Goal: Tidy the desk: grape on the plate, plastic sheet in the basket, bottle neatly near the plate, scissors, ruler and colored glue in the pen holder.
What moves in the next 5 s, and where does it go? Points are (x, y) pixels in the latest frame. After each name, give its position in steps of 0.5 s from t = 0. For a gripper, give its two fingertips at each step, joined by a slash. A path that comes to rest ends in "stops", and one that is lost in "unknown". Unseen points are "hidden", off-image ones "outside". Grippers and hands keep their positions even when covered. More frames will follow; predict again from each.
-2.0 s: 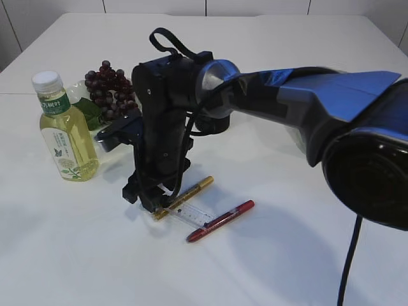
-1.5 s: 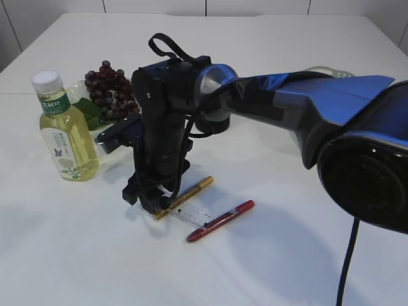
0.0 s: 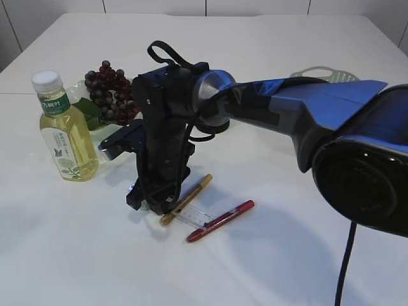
clear plastic ruler: (177, 208) (177, 209) (172, 202) (167, 187) (173, 163) (197, 154) (207, 91) (213, 40) (203, 37) (202, 40) (206, 45)
robot's right gripper: (156, 210)/(169, 195) (160, 211)/(171, 199) (153, 197)/(164, 185) (149, 186)/(162, 176) (152, 160)/(166, 149) (181, 163)/(196, 150) (204, 88)/(221, 78) (203, 23)/(220, 15) (194, 18)/(209, 13) (199, 40)/(213, 36) (201, 38)/(215, 35)

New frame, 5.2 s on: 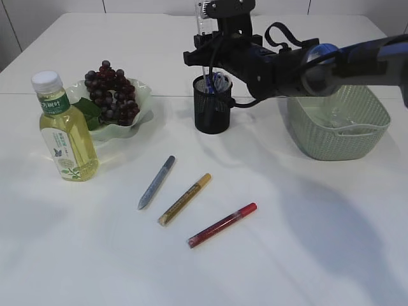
clear plastic ruler: (207, 47) (206, 51) (206, 55) (210, 79) (212, 91) stops
robot's left gripper: outside outside outside outside outside outside outside (17, 85)/(41, 82) (102, 123)/(124, 125) (145, 158)/(163, 162) (125, 168)/(144, 170)
robot's right gripper: (201, 41)/(215, 37) (200, 48)/(214, 45) (200, 50)/(215, 46) (198, 58)/(216, 53) (200, 36)/(221, 33) (221, 46)/(246, 44) (232, 71)/(258, 70) (302, 125)/(330, 119) (346, 235)/(370, 221) (347, 234)/(370, 220) (342, 234)/(365, 221)

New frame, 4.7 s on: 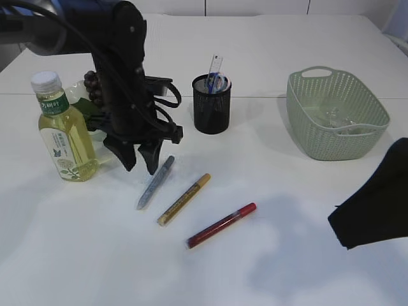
silver glitter glue pen: (156, 182) (156, 182) (156, 182) (156, 182) (156, 182) (156, 182) (156, 182) (157, 175) (159, 167) (160, 145) (176, 86)
robot's left gripper: (134, 167)/(153, 170) (133, 165)/(152, 167) (145, 174)/(163, 175) (142, 175)/(160, 177) (144, 182)/(159, 185) (144, 185)/(159, 188) (147, 187)/(157, 189) (151, 187)/(153, 188) (158, 164)/(160, 164) (153, 157)/(155, 158) (170, 104)/(173, 105)

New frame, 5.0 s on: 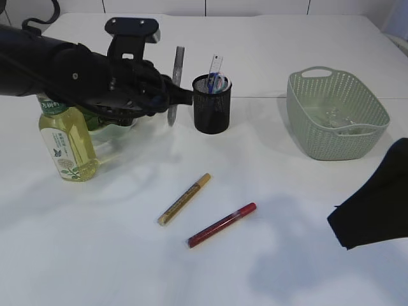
silver glitter glue pen: (176, 86) (192, 33) (212, 40) (215, 45) (211, 48) (210, 49) (211, 76) (203, 98) stops
robot's left gripper: (170, 104)/(173, 105) (191, 44)/(193, 44) (211, 45)/(214, 45) (214, 58)/(217, 59) (207, 54)/(211, 55) (208, 56)/(212, 56) (206, 59)/(214, 60) (199, 68)/(213, 69) (166, 67)/(182, 70) (165, 140)/(179, 144) (167, 190)/(180, 197)
robot's right gripper: (341, 234)/(364, 221) (355, 225)/(382, 212) (346, 201)/(375, 191) (341, 195)/(369, 186) (338, 190)/(366, 180) (338, 190)/(366, 180) (338, 190)/(366, 180) (338, 190)/(366, 180) (329, 190)/(358, 183) (325, 205)/(354, 199) (332, 220)/(361, 213)

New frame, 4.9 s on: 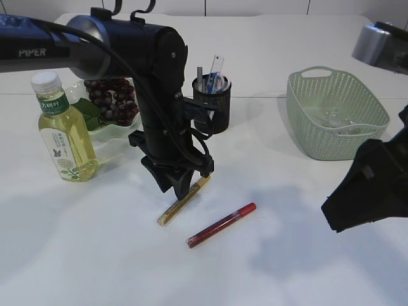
gold glitter glue pen: (185, 199) (185, 199) (185, 199) (185, 199) (185, 201) (185, 203) (185, 201) (176, 198) (185, 133) (208, 65) (215, 49)
robot's left gripper: (167, 186)/(180, 192) (173, 190)/(185, 197) (179, 189)/(191, 196) (176, 197)/(189, 204) (177, 200)/(188, 206) (180, 201)/(185, 204) (180, 202)/(183, 204) (173, 198)/(177, 200) (173, 154)/(178, 155) (202, 63)/(207, 64) (206, 50)/(210, 50)

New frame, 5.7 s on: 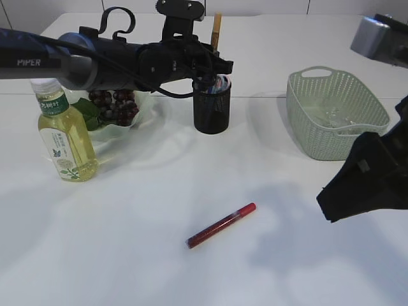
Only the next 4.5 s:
gold glitter glue pen: (214, 52) (216, 52) (210, 87) (208, 101) (208, 101) hidden hidden hidden hidden hidden
robot's left gripper: (209, 57)/(214, 58) (211, 56)/(217, 57) (210, 54)/(220, 55) (204, 44)/(219, 46) (180, 107)/(194, 112) (194, 146)/(207, 153) (208, 199)/(220, 209) (199, 219)/(208, 230) (206, 220)/(215, 231) (213, 214)/(222, 224)
robot's right gripper: (327, 210)/(355, 203) (327, 210)/(355, 203) (328, 212)/(356, 205) (329, 213)/(357, 205) (321, 216)/(351, 211) (344, 167)/(377, 170) outside (400, 119)/outside stops

